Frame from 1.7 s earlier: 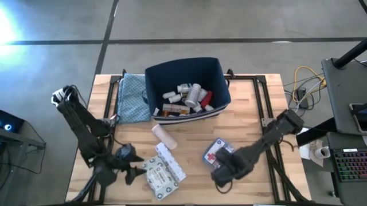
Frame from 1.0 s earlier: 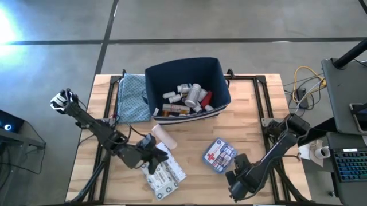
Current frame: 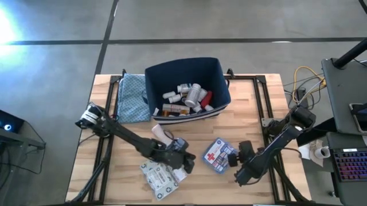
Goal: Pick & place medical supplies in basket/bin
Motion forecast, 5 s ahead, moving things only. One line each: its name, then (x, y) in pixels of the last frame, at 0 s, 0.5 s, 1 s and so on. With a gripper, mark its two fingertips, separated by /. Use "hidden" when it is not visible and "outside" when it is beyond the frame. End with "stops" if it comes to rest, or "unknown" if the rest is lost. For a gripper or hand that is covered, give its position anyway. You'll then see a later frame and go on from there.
blue first aid kit: (220, 155) (214, 156) (209, 157) (204, 157) (205, 157) (205, 156) (207, 156) (208, 156) (206, 156) stops
robot's left gripper: (195, 157)/(195, 157) (192, 152)/(192, 152) (186, 148)/(187, 149) (186, 149)/(187, 149) (186, 150)/(187, 150) (188, 152)/(189, 153) (196, 155)/(197, 156) (198, 154)/(199, 155) (194, 154)/(195, 155) (182, 157)/(183, 158) (182, 156)/(183, 156)
robot's right gripper: (243, 153)/(243, 153) (224, 152)/(224, 152) (224, 165)/(224, 165) (216, 166)/(216, 166) (212, 163)/(212, 163) (214, 161)/(214, 161) (216, 160)/(216, 160) (216, 161)/(216, 161) (217, 161)/(217, 161) (218, 160)/(218, 160) (212, 154)/(212, 154)

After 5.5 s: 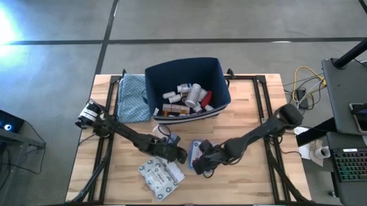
blue first aid kit: (204, 156) (204, 156) (205, 157) (206, 161) (208, 162) (211, 163) stops
robot's left gripper: (185, 150)/(186, 151) (187, 152)/(188, 153) (188, 152)/(189, 153) (193, 153)/(193, 154) (193, 157)/(193, 159) (196, 161)/(196, 163) (196, 161)/(196, 163) (196, 160)/(196, 162) (197, 162)/(197, 164) (195, 162)/(195, 164) (200, 160)/(200, 162)
robot's right gripper: (199, 162)/(199, 162) (201, 163)/(201, 163) (201, 163)/(201, 163) (203, 168)/(203, 168) (204, 170)/(204, 170) (204, 171)/(204, 171) (206, 170)/(206, 170) (213, 166)/(213, 166) stops

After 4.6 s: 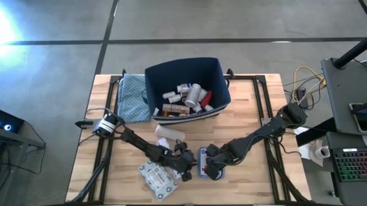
blue first aid kit: (211, 163) (213, 164) (212, 164) (213, 164) (215, 165) (214, 163) (212, 160) (211, 158) (210, 158) (203, 161) (201, 161)
robot's left gripper: (197, 161)/(197, 163) (199, 160)/(199, 162) (199, 161)/(199, 162) (201, 162)/(201, 163) (202, 161)/(203, 162) (195, 160)/(196, 162) (196, 154)/(197, 156) (199, 161)/(199, 163) (200, 164)/(200, 165) (195, 167)/(196, 169) (191, 166)/(192, 168)
robot's right gripper: (214, 167)/(214, 167) (214, 167)/(214, 167) (214, 166)/(214, 166) (214, 166)/(214, 166) (215, 166)/(215, 166) (213, 166)/(213, 166) (214, 158)/(214, 157) (221, 168)/(230, 164) (217, 158)/(226, 157) (209, 160)/(217, 159) (210, 160)/(217, 160)

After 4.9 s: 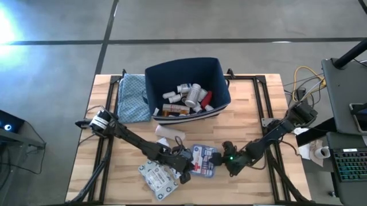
blue first aid kit: (202, 161) (195, 161) (191, 161) (188, 161) (186, 161) (187, 162) (185, 164) (186, 164) (186, 164) stops
white box with cross pattern: (158, 179) (158, 179) (156, 180) (153, 181) (152, 182) (149, 183) (146, 184) stops
long white packet: (171, 158) (170, 159) (167, 161) (164, 163) (162, 165) (161, 167) stops
robot's left gripper: (192, 166)/(192, 168) (187, 166)/(188, 167) (187, 169)/(187, 170) (182, 164)/(182, 165) (171, 165)/(172, 166) (175, 168)/(176, 170) (175, 168)/(175, 170) (177, 166)/(178, 167) stops
robot's right gripper: (210, 161)/(217, 161) (202, 156)/(209, 156) (188, 161)/(195, 157) (191, 159)/(198, 155) (191, 158)/(198, 154) (190, 162)/(197, 158) (188, 164)/(194, 160) (189, 166)/(196, 161) (189, 165)/(195, 159) (193, 163)/(200, 157) (192, 164)/(198, 160)

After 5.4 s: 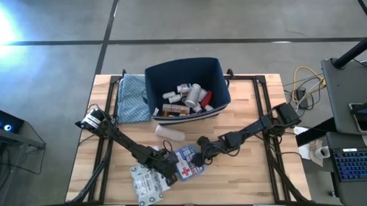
blue first aid kit: (189, 163) (185, 163) (185, 161) (185, 162) (185, 162) (185, 161) (184, 159) (184, 158) (185, 157) (188, 158) (195, 155)
robot's right gripper: (192, 163)/(198, 159) (188, 165)/(194, 159) (187, 161)/(193, 155) (192, 165)/(196, 159) (191, 164)/(195, 158) (183, 163)/(187, 157) (178, 162)/(182, 156) (184, 149)/(190, 143) (179, 150)/(189, 143) (181, 157)/(192, 152) (192, 154)/(197, 152)

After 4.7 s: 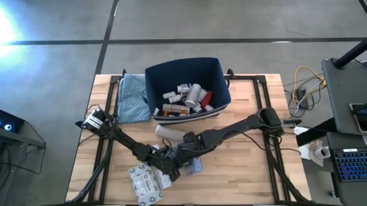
blue first aid kit: (190, 158) (198, 153) (207, 79) (195, 86) (184, 93) (179, 96) stops
robot's left gripper: (181, 163)/(182, 164) (180, 162)/(180, 163) (183, 158)/(183, 160) (184, 151)/(185, 152) (183, 148)/(184, 149) (176, 148)/(177, 149) (156, 152)/(158, 154) (150, 152)/(158, 154) (154, 160)/(148, 169) (153, 147)/(145, 154) (157, 146)/(150, 154)
robot's right gripper: (184, 157)/(194, 152) (193, 151)/(197, 149) (204, 78)/(208, 78) (183, 83)/(187, 83) (180, 98)/(187, 98) (198, 77)/(208, 70) (209, 114)/(217, 105) (208, 139)/(220, 133) (202, 154)/(209, 141) stops

